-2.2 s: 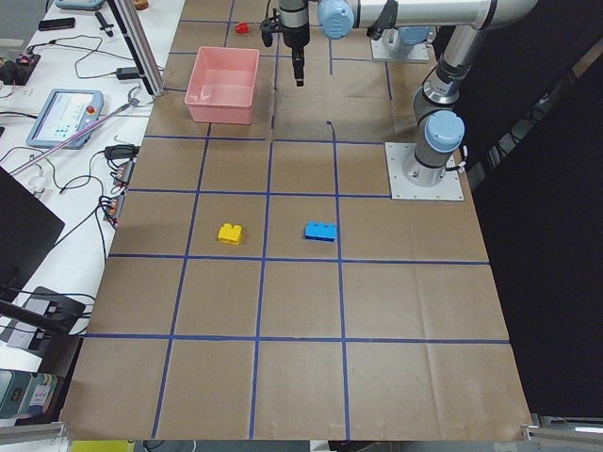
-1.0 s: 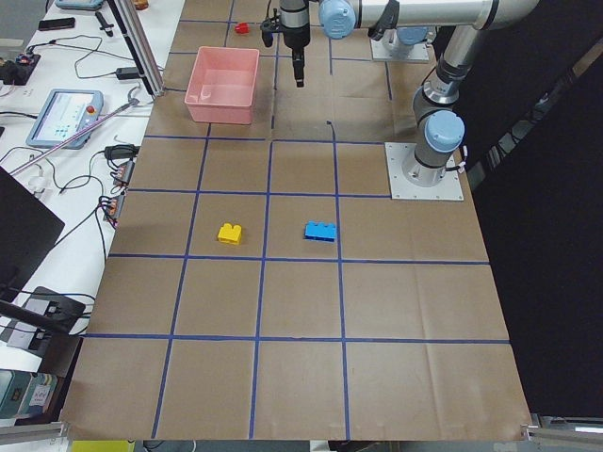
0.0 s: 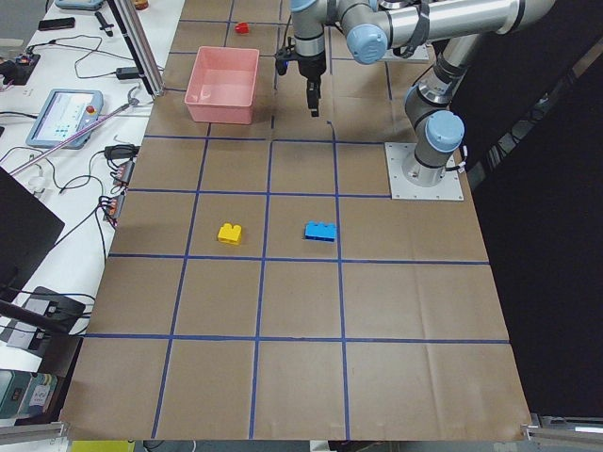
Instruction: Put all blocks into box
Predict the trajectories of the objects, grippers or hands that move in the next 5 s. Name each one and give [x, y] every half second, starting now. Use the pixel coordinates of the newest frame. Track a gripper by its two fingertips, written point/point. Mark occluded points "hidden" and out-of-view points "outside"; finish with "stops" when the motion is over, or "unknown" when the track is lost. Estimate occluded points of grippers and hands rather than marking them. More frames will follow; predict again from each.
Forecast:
blue block: [320, 232] [320, 232] [320, 232] [320, 232] [320, 232] [320, 232] [320, 232] [320, 231] [318, 226] [292, 177] [255, 127]
robot's left gripper: [316, 119]/[318, 102] [327, 180]/[332, 159] [311, 228]/[318, 204] [301, 247]/[307, 224] [306, 239]/[310, 215] [309, 238]/[313, 215] [312, 241]/[315, 218] [314, 241]/[317, 221] [312, 235]/[313, 220] [286, 186]/[285, 171] [245, 125]/[241, 110]
robot's right gripper: outside outside outside outside [301, 2]/outside [303, 5]/outside [303, 6]/outside [301, 5]/outside outside outside outside

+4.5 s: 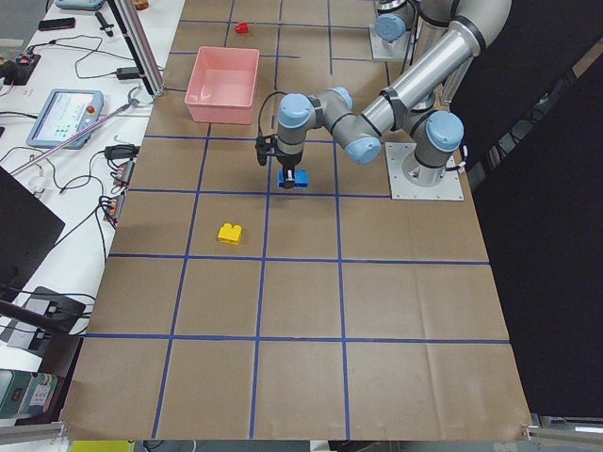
blue block: [293, 178] [256, 128] [219, 78] [211, 69] [213, 82] [217, 97] hidden hidden [218, 100] stops
green block: hidden hidden hidden hidden hidden hidden [247, 11] [240, 38] [235, 64] [235, 75] [235, 79]
robot's left gripper: [287, 187]/[285, 172] [245, 126]/[242, 111] [215, 86]/[210, 72] [209, 78]/[203, 65] [215, 83]/[206, 64] [218, 109]/[212, 88] [219, 156]/[220, 134] [228, 219]/[236, 195] [229, 249]/[239, 227] [227, 244]/[237, 221] [230, 244]/[239, 221]
robot's right gripper: outside outside outside outside outside outside [246, 11]/[251, 1] [234, 52]/[239, 42] [232, 69]/[238, 55] [228, 54]/[235, 41] [232, 24]/[239, 11]

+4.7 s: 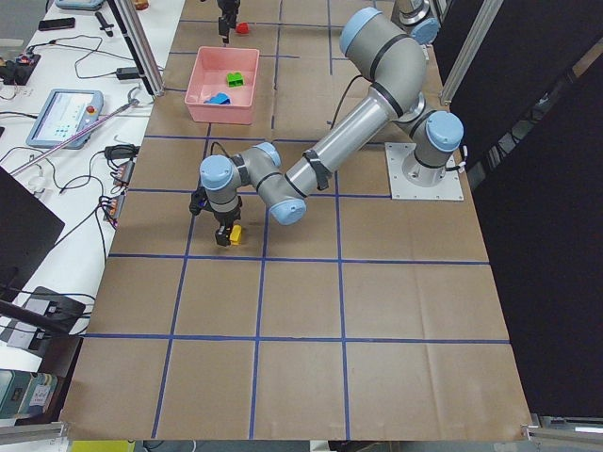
yellow block: [230, 234] [230, 234] [230, 234] [227, 226] [217, 192] [207, 159] [205, 131] [211, 110] [218, 88] [220, 82] [220, 82]
robot's left gripper: [229, 243]/[238, 220] [231, 245]/[239, 222] [232, 246]/[240, 224] [233, 244]/[239, 225] [229, 235]/[234, 220] [215, 188]/[215, 172] [204, 118]/[200, 104] [213, 78]/[205, 65] [227, 70]/[213, 54] [227, 72]/[211, 55] [217, 95]/[206, 75]
robot's right gripper: [228, 44]/[235, 31] [233, 15]/[239, 2] [235, 3]/outside [233, 20]/[228, 10] [236, 29]/[230, 20] [242, 34]/[236, 25] [241, 33]/[238, 25] [243, 34]/[241, 29] [242, 32]/[240, 27] [236, 20]/[235, 16] [229, 11]/[229, 6]

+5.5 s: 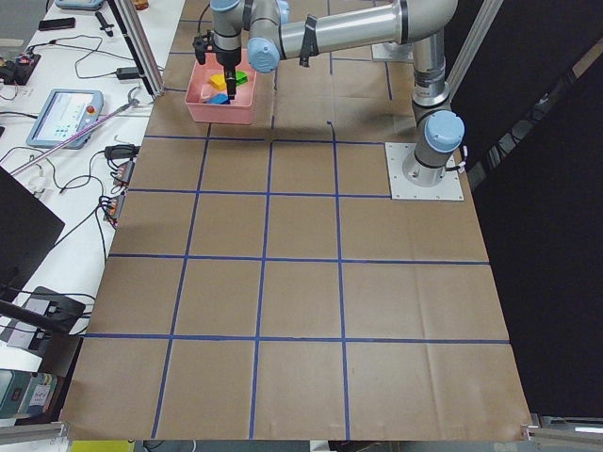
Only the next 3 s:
robot's left gripper: [233, 99]/[231, 80] [246, 98]/[246, 80] [258, 87]/[257, 68] [273, 69]/[271, 50] [277, 68]/[276, 49] [279, 67]/[280, 48] [280, 66]/[281, 47]
robot's right gripper: [225, 21]/[226, 17] [228, 57]/[230, 53] [230, 68]/[233, 64] [226, 60]/[232, 48] [229, 33]/[236, 20] outside outside

